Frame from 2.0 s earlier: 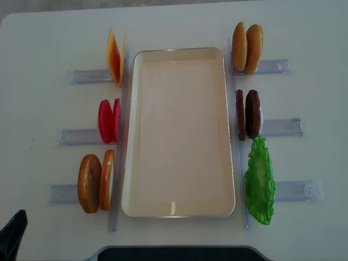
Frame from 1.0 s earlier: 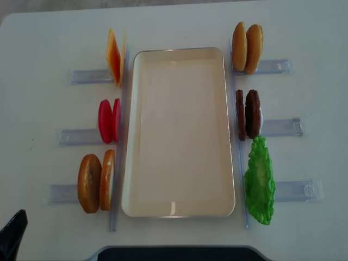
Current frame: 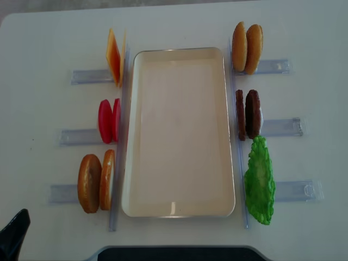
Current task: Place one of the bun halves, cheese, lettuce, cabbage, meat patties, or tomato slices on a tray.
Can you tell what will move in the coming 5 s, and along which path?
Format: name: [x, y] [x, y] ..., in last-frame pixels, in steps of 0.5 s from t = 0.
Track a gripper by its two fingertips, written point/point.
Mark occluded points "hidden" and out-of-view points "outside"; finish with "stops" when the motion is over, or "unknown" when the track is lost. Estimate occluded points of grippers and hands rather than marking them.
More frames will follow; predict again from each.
robot's left gripper: outside/[31, 199] outside/[36, 195] outside/[15, 178] outside/[21, 178] outside/[30, 175] [3, 186]/[39, 173] [10, 185]/[45, 172] [19, 192]/[53, 179] [36, 182]/[71, 171] [72, 166]/[108, 156] [87, 174]/[122, 164]

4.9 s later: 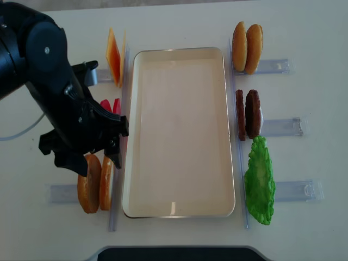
bun half with white cut face: [107, 180] [107, 180] [107, 180] [107, 180] [107, 180] [107, 180] [108, 180] [108, 180] [105, 179] [105, 173] [102, 159]
robot's left gripper: [86, 173]/[122, 164] [88, 175]/[123, 166] [88, 178]/[123, 170] [91, 177]/[125, 169] [94, 178]/[128, 172] [100, 178]/[127, 174] [101, 181]/[123, 177] [103, 180]/[120, 177] [102, 179]/[110, 178] [101, 173]/[108, 172] [93, 157]/[100, 156]

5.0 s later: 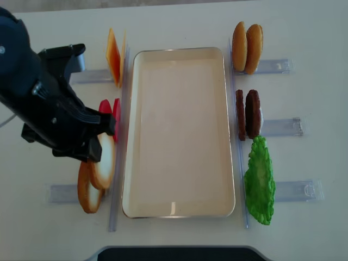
bun half with white cut face: [102, 159] [102, 159] [119, 162] [132, 152] [149, 144] [164, 154] [167, 145] [170, 139] [172, 142] stops
robot's left gripper: [93, 157]/[100, 156] [94, 157]/[101, 156] [114, 164]/[121, 162] [128, 159]/[132, 157] [143, 146]/[147, 144] [160, 152]/[163, 149] [165, 149]/[169, 146] [167, 141]/[170, 138] [170, 146]/[173, 143] [171, 143]/[174, 140] [170, 143]/[173, 140]

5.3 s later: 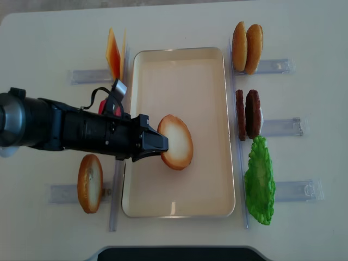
bun half with white cut face: [175, 142] [178, 144] [181, 147] [181, 147] [179, 146] [178, 148] [178, 150] [177, 152] [177, 156] [176, 158] [174, 158]
robot's left gripper: [174, 146]/[177, 143] [175, 146]/[178, 143] [180, 152]/[183, 149] [180, 151]/[183, 149] [178, 150]/[181, 147] [176, 151]/[179, 148] [173, 155]/[182, 147] [171, 160]/[185, 147] [170, 167]/[185, 153] [168, 172]/[184, 160] [159, 159]/[174, 146]

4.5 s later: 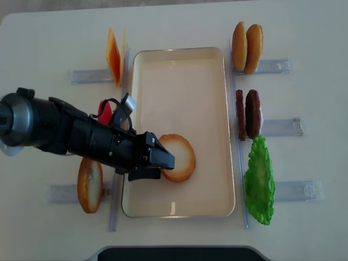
robot's left gripper: [168, 172]/[184, 160] [158, 159]/[174, 146] [162, 132]/[177, 119] [152, 91]/[170, 79] [133, 88]/[153, 79] [56, 100]/[77, 93] [4, 115]/[25, 109] outside/[18, 107] outside/[12, 95] outside outside

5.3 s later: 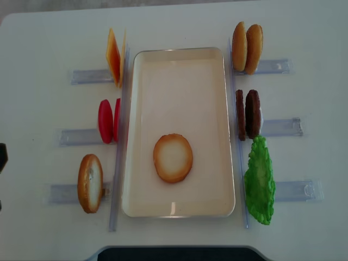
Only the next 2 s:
robot's left gripper: outside/[6, 147] outside/[9, 166] outside/[20, 186] outside/[21, 196] outside/[21, 196]

